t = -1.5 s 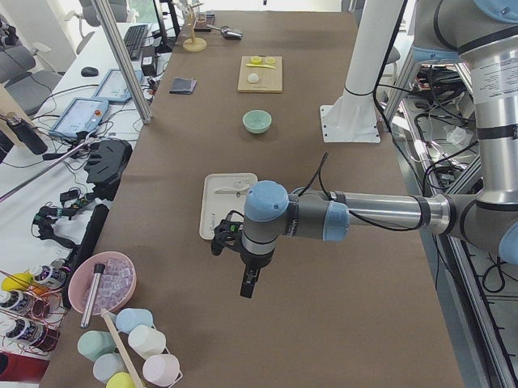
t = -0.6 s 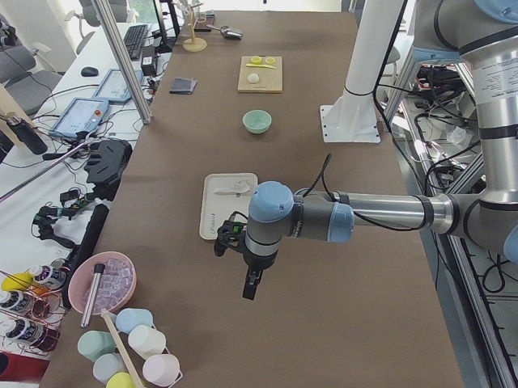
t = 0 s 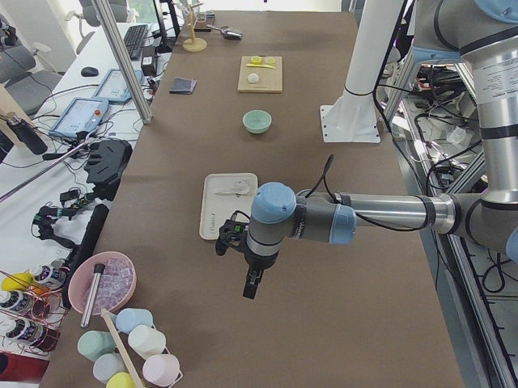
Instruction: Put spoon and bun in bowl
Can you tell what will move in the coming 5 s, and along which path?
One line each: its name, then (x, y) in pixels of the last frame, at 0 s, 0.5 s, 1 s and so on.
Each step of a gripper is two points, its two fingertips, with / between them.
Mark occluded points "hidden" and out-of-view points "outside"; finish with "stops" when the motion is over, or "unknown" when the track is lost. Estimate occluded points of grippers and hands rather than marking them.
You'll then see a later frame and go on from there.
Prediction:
white spoon: (233, 190) (233, 190) (233, 190) (233, 190) hidden hidden (233, 190) (233, 189) (234, 188) (235, 181) (245, 141)
left gripper: (248, 298)/(250, 295) (244, 288)/(246, 285) (240, 278)/(241, 275) (235, 261)/(237, 258) (231, 225)/(232, 222) (227, 211)/(228, 207) (223, 196)/(223, 193) (223, 190)/(223, 187) (225, 188)/(225, 185) (228, 181)/(228, 179) (240, 144)/(240, 141)
right gripper: (265, 2)/(266, 2) (264, 2)/(266, 2) (264, 3)/(266, 3) (264, 5)/(265, 5) (263, 14)/(265, 14) (260, 26)/(261, 25) (257, 38)/(258, 37) (256, 44)/(257, 42) (257, 46)/(258, 44) (257, 49)/(258, 47) (256, 58)/(257, 56)

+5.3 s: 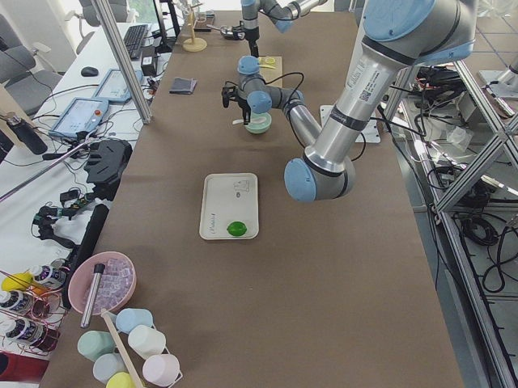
left gripper: (246, 124)/(246, 122) (247, 121)/(248, 118) (248, 117)/(249, 115) (248, 120)/(248, 118) (240, 127)/(240, 125) (232, 134)/(232, 132) (227, 145)/(227, 143) (223, 154)/(223, 152) (217, 168)/(218, 165) (203, 204)/(205, 199) (210, 229)/(211, 224)
right gripper: (256, 62)/(257, 60) (254, 69)/(254, 67) (252, 76)/(252, 73) (252, 78)/(252, 75) (251, 78)/(251, 74) (249, 77)/(249, 74) (254, 95)/(254, 91) (254, 101)/(255, 98) (248, 81)/(249, 79) (245, 43)/(246, 40) (249, 31)/(250, 29)

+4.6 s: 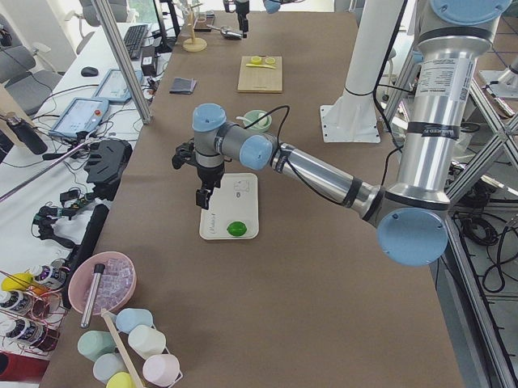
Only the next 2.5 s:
left gripper: (202, 209)/(203, 204) (211, 232)/(212, 227) (220, 255)/(222, 250) (229, 278)/(231, 273) (230, 281)/(232, 276) (231, 283)/(232, 279)
right gripper: (244, 38)/(245, 36) (249, 30)/(250, 28) (254, 22)/(255, 21) (259, 14)/(260, 13) stops

